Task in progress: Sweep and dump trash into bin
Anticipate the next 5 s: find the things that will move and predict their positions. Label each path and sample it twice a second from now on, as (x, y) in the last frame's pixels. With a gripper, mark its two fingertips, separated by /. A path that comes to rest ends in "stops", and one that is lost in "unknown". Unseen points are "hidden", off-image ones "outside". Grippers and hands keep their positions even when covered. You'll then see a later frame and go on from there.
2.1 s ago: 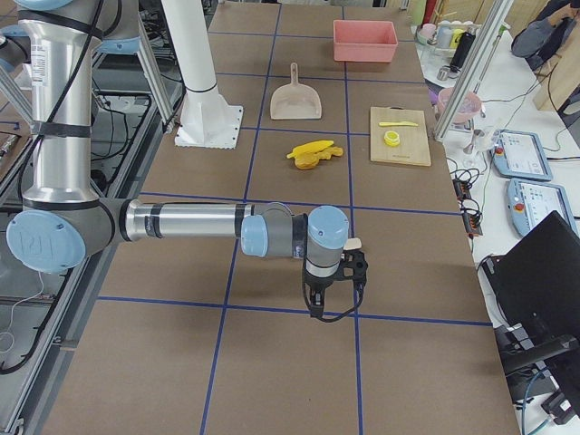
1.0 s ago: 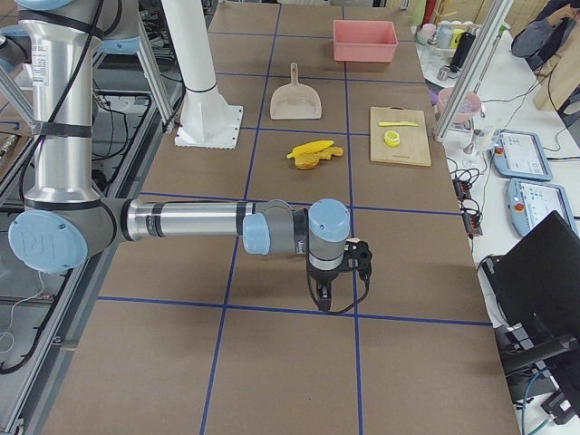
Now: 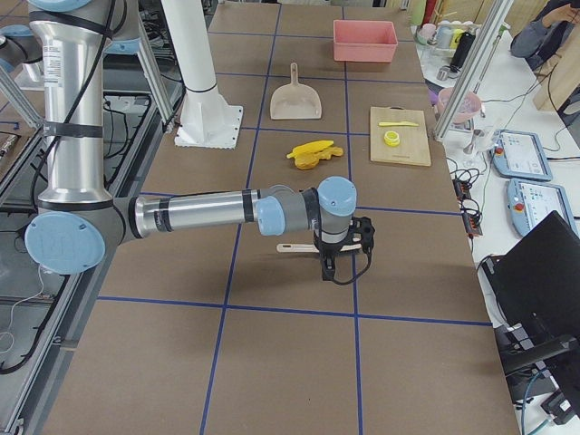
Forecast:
beige hand brush: (319, 247) (319, 247) (319, 247) (319, 247) (319, 247) (319, 247) (319, 247) (319, 247) (319, 247) (320, 243) (332, 227)
robot's left gripper: outside/(323, 6) outside/(323, 6) outside/(323, 6) outside/(324, 3) outside/(329, 2) (332, 21)/(324, 27) (324, 29)/(312, 36) (309, 49)/(294, 54) (296, 60)/(279, 64) (296, 67)/(278, 70) (299, 76)/(282, 78)
robot's right gripper: (324, 249)/(325, 278) (325, 201)/(327, 225) (308, 167)/(310, 186) (307, 165)/(310, 184) (298, 215)/(304, 237) (291, 235)/(297, 258) (295, 242)/(301, 265) (296, 244)/(300, 263) (294, 243)/(298, 261) (293, 246)/(294, 253) (307, 228)/(308, 235)

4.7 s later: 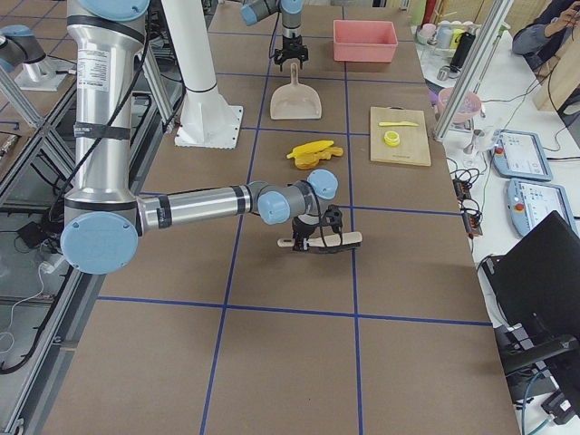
beige hand brush: (321, 242) (338, 217) (349, 197) (348, 186) (347, 176) (340, 169) (329, 165) (320, 166) (314, 171) (310, 166) (305, 158)
beige dustpan: (295, 97) (295, 97) (295, 97) (295, 97) (295, 98) (298, 99) (304, 102) (311, 108) (319, 116) (317, 120) (313, 122)
robot's left gripper: (298, 72)/(280, 74) (300, 79)/(282, 81) (300, 83)/(283, 85) (298, 84)/(280, 85) (293, 85)/(283, 86) (292, 84)/(286, 84) (299, 87)/(293, 87) (308, 90)/(302, 91) (314, 98)/(307, 98) (314, 102)/(308, 102) (308, 105)/(302, 105)
robot's right gripper: (294, 242)/(296, 249) (314, 217)/(316, 224) (324, 204)/(326, 210) (327, 196)/(329, 202) (318, 183)/(320, 190) (310, 165)/(311, 172) (298, 161)/(298, 168) (297, 162)/(297, 169) (291, 166)/(291, 173) (283, 170)/(283, 176) (279, 163)/(280, 170)

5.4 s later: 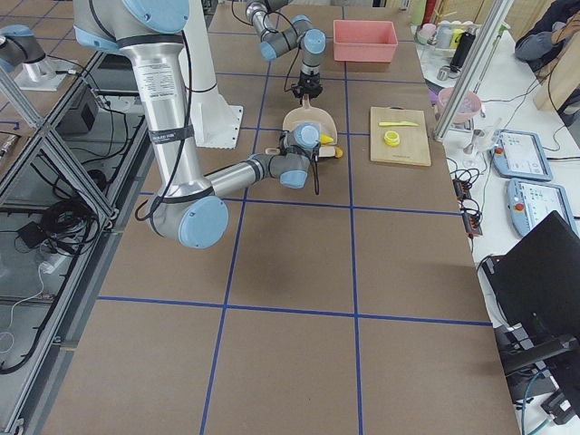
beige hand brush: (302, 152) (300, 141) (298, 130) (300, 124) (307, 125) (313, 125) (317, 137) (321, 148) (320, 149) (315, 145) (310, 140)
yellow toy corn cob: (314, 140) (313, 136) (311, 132) (309, 129) (307, 129) (305, 129) (304, 127) (303, 125) (302, 124) (302, 123) hidden
robot's right gripper: (279, 151)/(279, 157) (280, 135)/(280, 141) (279, 122)/(279, 128) (278, 118)/(278, 123) (278, 112)/(278, 118) (289, 120)/(289, 126) (302, 146)/(303, 152) (300, 153)/(301, 159) (298, 153)/(299, 158) (296, 147)/(297, 152) (292, 142)/(293, 147)

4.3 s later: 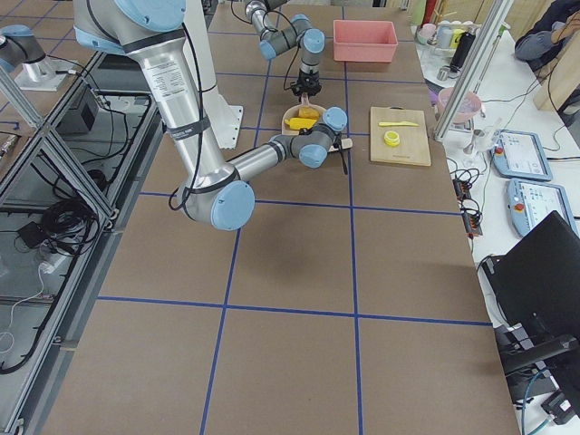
beige hand brush: (318, 148) (312, 143) (306, 138) (301, 135) (295, 135) (295, 135) (295, 136) (300, 147) (312, 175) (324, 203) (331, 225)
beige dustpan: (306, 122) (307, 122) (308, 122) (309, 122) (311, 123) (313, 123) (315, 123) (325, 113) (348, 88) (371, 64) (386, 47)
yellow toy corn cob: (302, 123) hidden hidden hidden (314, 125) (315, 125) (317, 126) (327, 116) (349, 89) (372, 62) (387, 43)
brown toy potato: (308, 113) hidden hidden hidden (313, 115) (314, 115) (315, 116) (324, 107) (343, 82) (362, 58) (375, 42)
tan toy ginger root: hidden hidden (324, 124) (322, 125) (320, 126) (320, 127) (320, 129) (328, 120) (351, 95) (373, 69) (388, 53)
robot's left gripper: (305, 104)/(298, 104) (304, 102)/(298, 102) (304, 102)/(298, 102) (305, 102)/(298, 102) (307, 105)/(300, 105) (308, 106)/(302, 106) (310, 107)/(303, 107) (312, 108)/(305, 108) (321, 100)/(315, 101) (349, 63)/(344, 66) (358, 35)/(355, 38)
robot's right gripper: (297, 150)/(298, 156) (294, 143)/(295, 149) (288, 140)/(289, 145) (280, 135)/(281, 141) (274, 134)/(275, 140) (272, 130)/(273, 136) (268, 131)/(268, 136) (272, 139)/(271, 144) (282, 178)/(282, 184) (300, 203)/(300, 209) (300, 226)/(300, 232)

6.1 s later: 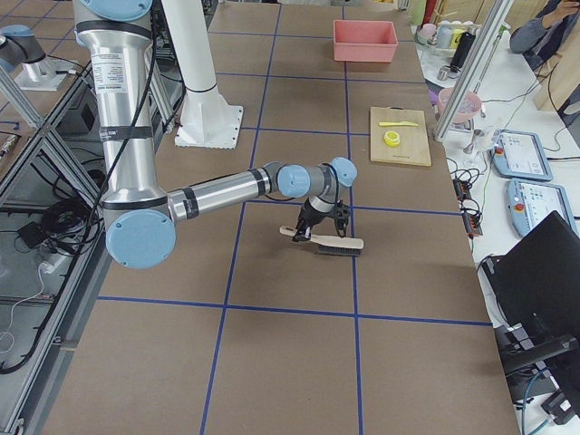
beige dustpan: hidden hidden hidden (339, 10) (339, 12) (339, 14) (338, 11) (337, 9) (340, 7) (346, 6) (350, 5)
robot's left gripper: (346, 4)/(345, 6) outside/(327, 1) (316, 1)/(316, 3) (312, 8)/(313, 11) (313, 11)/(314, 13) (312, 8)/(313, 11) (312, 1)/(312, 3) outside outside outside outside
robot's right gripper: (295, 235)/(294, 241) (295, 233)/(294, 242) (297, 226)/(296, 245) (311, 227)/(310, 249) (327, 248)/(330, 275) (317, 270)/(322, 300) (314, 273)/(320, 303) (317, 272)/(323, 302) stops

